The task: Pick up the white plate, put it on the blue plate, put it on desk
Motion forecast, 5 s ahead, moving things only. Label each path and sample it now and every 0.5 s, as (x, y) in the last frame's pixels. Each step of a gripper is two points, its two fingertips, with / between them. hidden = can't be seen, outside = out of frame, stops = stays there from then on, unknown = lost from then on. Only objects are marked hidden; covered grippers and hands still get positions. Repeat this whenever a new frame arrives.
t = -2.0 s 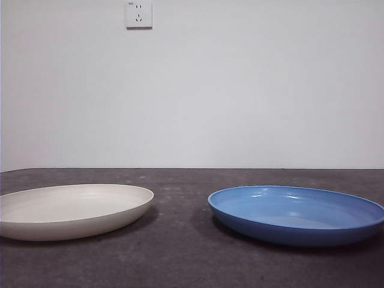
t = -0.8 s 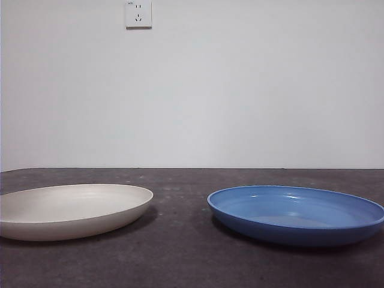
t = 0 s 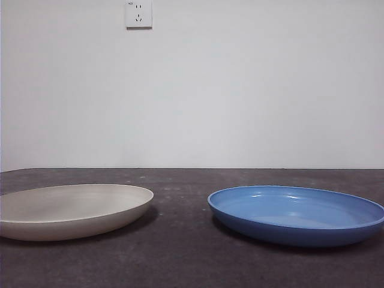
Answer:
left gripper: outside outside outside (17, 25)/(72, 1) (3, 83)/(57, 23) (0, 162)/(52, 116) (0, 189)/(51, 148) (0, 205)/(50, 166) (0, 211)/(51, 174) (0, 211)/(34, 189) (0, 211)/(13, 203)

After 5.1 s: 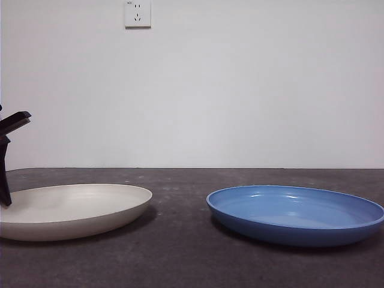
white plate: (68, 212) (76, 194) (138, 120) (224, 102) (281, 151) (289, 192) (296, 198) (297, 203) (295, 206) stops
left gripper: (0, 211)/(9, 206) (2, 194)/(10, 190) (63, 116)/(75, 114) (147, 111)/(155, 105) (198, 152)/(206, 148) (205, 180)/(214, 179) (211, 183)/(221, 183) (213, 185)/(230, 181) (205, 168)/(241, 153) (194, 123)/(248, 97) (182, 51)/(236, 17)

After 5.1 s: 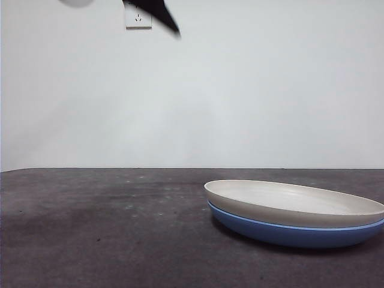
right gripper: outside outside outside outside outside outside (332, 67)/(382, 97) (317, 135)/(376, 165) (324, 175)/(380, 205) (318, 183)/(375, 210) (335, 201)/(368, 214)

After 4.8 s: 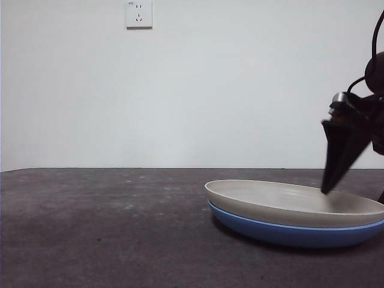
white plate: (295, 206) (291, 206) (282, 200) (229, 176) (190, 181) (180, 197) (180, 204) stops
blue plate: (296, 216) (293, 216) (286, 210) (233, 186) (195, 192) (184, 209) (184, 216) stops
right gripper: (325, 193)/(372, 212) (351, 215)/(362, 216) (343, 201)/(356, 203) (292, 178)/(305, 179) (257, 185)/(270, 184) (247, 204)/(261, 204) (231, 197)/(263, 216) (239, 147)/(293, 180) (295, 42)/(352, 78) outside outside

